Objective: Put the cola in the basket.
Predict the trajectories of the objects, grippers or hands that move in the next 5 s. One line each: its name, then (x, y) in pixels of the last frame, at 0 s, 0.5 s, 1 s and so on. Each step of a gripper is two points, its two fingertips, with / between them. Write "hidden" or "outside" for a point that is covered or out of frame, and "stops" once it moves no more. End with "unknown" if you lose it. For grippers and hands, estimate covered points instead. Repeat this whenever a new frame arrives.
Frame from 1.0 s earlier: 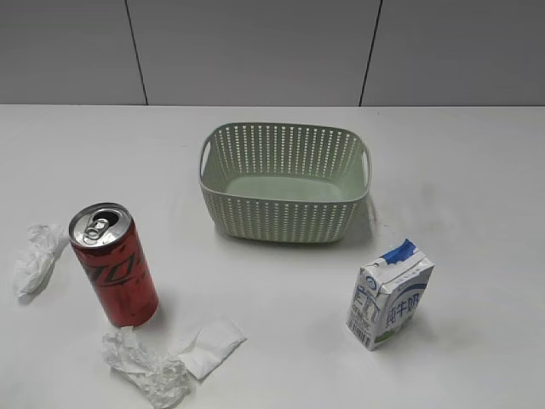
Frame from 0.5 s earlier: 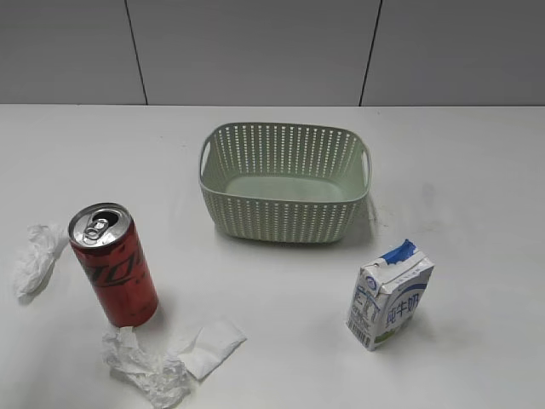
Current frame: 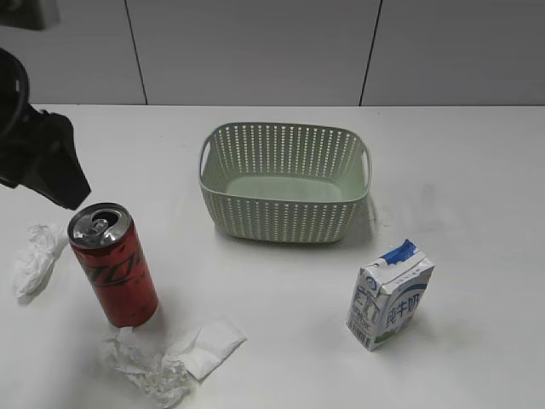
red cola can: (115, 266) (115, 266) (115, 266) (115, 266) (115, 266) (113, 263) (112, 141) (191, 59) (274, 114) (278, 147) (280, 164)
robot's left gripper: (17, 178)/(68, 198) (59, 213)/(104, 241) (74, 212)/(119, 238) (86, 227)/(129, 251) (90, 236)/(131, 260) (90, 241)/(126, 262) (83, 119)/(120, 142) (151, 24)/(191, 34) (253, 95)/(288, 104) (257, 142)/(289, 155) (258, 102)/(300, 116)

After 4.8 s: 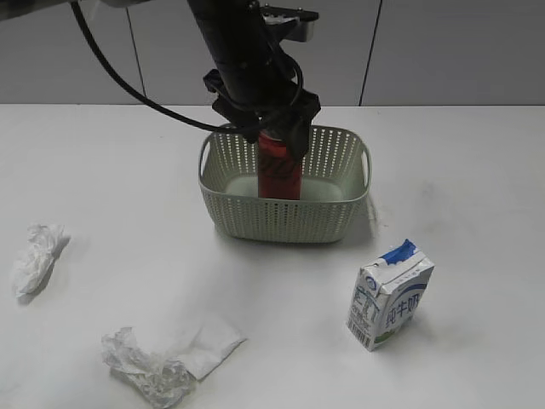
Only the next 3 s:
robot's left gripper: (259, 140)/(298, 155) (234, 43)/(278, 54) (127, 8)/(173, 13) (1, 40)/(52, 40) outside outside outside

